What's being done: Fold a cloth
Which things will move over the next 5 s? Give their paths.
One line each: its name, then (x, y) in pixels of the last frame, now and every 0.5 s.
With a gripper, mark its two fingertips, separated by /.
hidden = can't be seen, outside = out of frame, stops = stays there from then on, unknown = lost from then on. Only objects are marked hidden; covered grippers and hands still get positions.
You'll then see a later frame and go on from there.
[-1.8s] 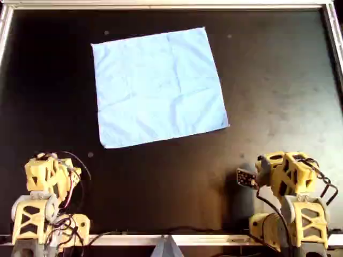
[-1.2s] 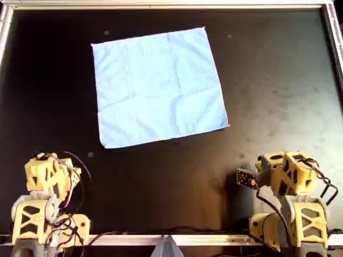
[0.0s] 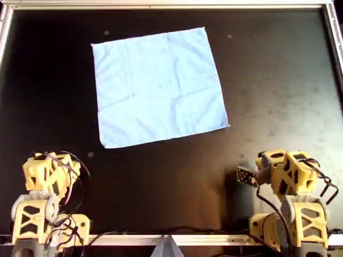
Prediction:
left gripper: (70, 165)/(73, 167) (78, 161)/(81, 162) (87, 158)/(90, 158) (95, 154)/(99, 154) (100, 151)/(104, 152) (102, 146)/(106, 151) (100, 143)/(104, 151) (100, 141)/(104, 150) (103, 138)/(107, 147) (105, 136)/(108, 142) (107, 137)/(108, 140)
right gripper: (257, 160)/(260, 154) (250, 157)/(251, 151) (242, 155)/(242, 147) (235, 152)/(233, 144) (233, 149)/(231, 141) (229, 143)/(228, 135) (223, 134)/(223, 126) (219, 129)/(218, 121) (220, 125)/(219, 117) (219, 122)/(218, 115) (220, 119)/(219, 114)

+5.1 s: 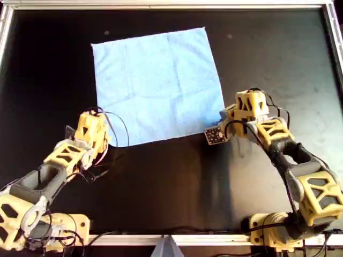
light blue cloth: (158, 88) (158, 89) (165, 94) (171, 99) (171, 101) (171, 98) (170, 89) (170, 84) (170, 77) (170, 74) (170, 73)
left gripper: (107, 138)/(108, 140) (112, 137)/(114, 139) (114, 139)/(115, 141) (114, 140)/(116, 142) (113, 144)/(114, 146) (114, 134)/(116, 136) (114, 109)/(116, 111) (116, 89)/(117, 91) (115, 69)/(117, 71) (112, 59)/(113, 61) (110, 54)/(114, 59)
right gripper: (220, 118)/(220, 114) (220, 118)/(220, 115) (225, 131)/(225, 127) (228, 141)/(227, 137) (228, 141)/(227, 137) (227, 129)/(227, 125) (223, 110)/(224, 107) (218, 87)/(219, 83) (220, 70)/(221, 67) (221, 61)/(222, 58) (221, 59)/(223, 54)

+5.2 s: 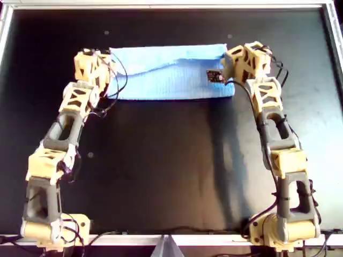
left gripper: (110, 53)/(115, 60) (96, 63)/(101, 72) (82, 73)/(88, 85) (70, 89)/(77, 102) (70, 114)/(77, 124) (78, 127)/(83, 138) (83, 141)/(88, 149) (85, 148)/(90, 155) (88, 142)/(93, 149) (93, 131)/(98, 137) (102, 108)/(107, 115)
right gripper: (220, 60)/(223, 54) (238, 56)/(239, 49) (256, 51)/(255, 44) (275, 61)/(274, 53) (278, 122)/(281, 112) (266, 128)/(269, 120) (266, 129)/(268, 122) (263, 132)/(265, 125) (257, 134)/(259, 126) (249, 131)/(249, 122) (238, 113)/(238, 105)

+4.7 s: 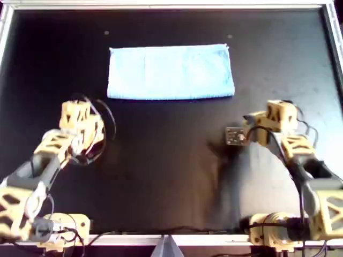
light blue cloth: (170, 72) (170, 72) (170, 72) (170, 72) (170, 72) (169, 72) (169, 85) (170, 98) (170, 112) (166, 122) (167, 125)
left gripper: (96, 119)/(102, 125) (106, 100)/(111, 108) (112, 88)/(117, 96) (114, 86)/(119, 94) (115, 87)/(118, 91) (116, 88)/(118, 90) (112, 99)/(114, 102) (114, 115)/(116, 118) (115, 130)/(117, 133) (111, 140)/(114, 142) (111, 143)/(114, 147)
right gripper: (244, 124)/(244, 116) (233, 106)/(234, 97) (225, 94)/(226, 85) (221, 91)/(222, 82) (219, 92)/(220, 88) (218, 93)/(220, 90) (221, 104)/(223, 101) (224, 116)/(225, 112) (224, 129)/(225, 125) (219, 138)/(220, 134) (220, 146)/(221, 141)

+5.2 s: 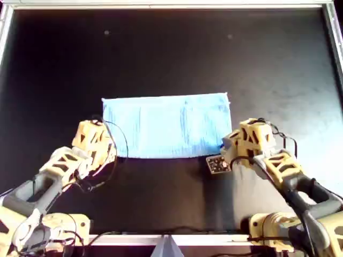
light blue cloth: (167, 126) (168, 127) (168, 127) (168, 127) (168, 127) (168, 127) (168, 127) (168, 127) (167, 127) (167, 126) (152, 124)
left gripper: (110, 144)/(114, 148) (102, 143)/(109, 151) (94, 134)/(99, 147) (84, 142)/(90, 154) (83, 139)/(87, 151) stops
right gripper: (220, 149)/(221, 144) (226, 155)/(226, 146) (254, 134)/(257, 126) (259, 130)/(263, 123) (246, 148)/(248, 140) (237, 153)/(237, 145) (231, 154)/(230, 146) (228, 149)/(227, 141) (226, 148)/(226, 142) (224, 147)/(225, 143) (182, 120)/(183, 117)

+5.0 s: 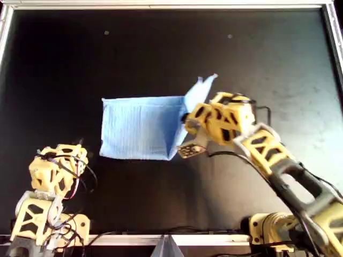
light blue cloth: (152, 124) (140, 126) (133, 129) stops
left gripper: (82, 139)/(87, 151) (82, 139)/(87, 151) (82, 139)/(87, 151) (83, 139)/(87, 151) (83, 139)/(87, 151) (81, 138)/(86, 151) (78, 138)/(83, 150) (73, 158)/(78, 165) (71, 167)/(75, 172) stops
right gripper: (182, 120)/(183, 117) (132, 129)/(133, 126) (108, 140)/(109, 135) (110, 148)/(110, 140) (168, 135)/(169, 127) (223, 135)/(224, 126) (252, 150)/(254, 141) (263, 150)/(266, 142) (265, 155)/(268, 149) (263, 161)/(266, 155) (263, 161)/(266, 155)

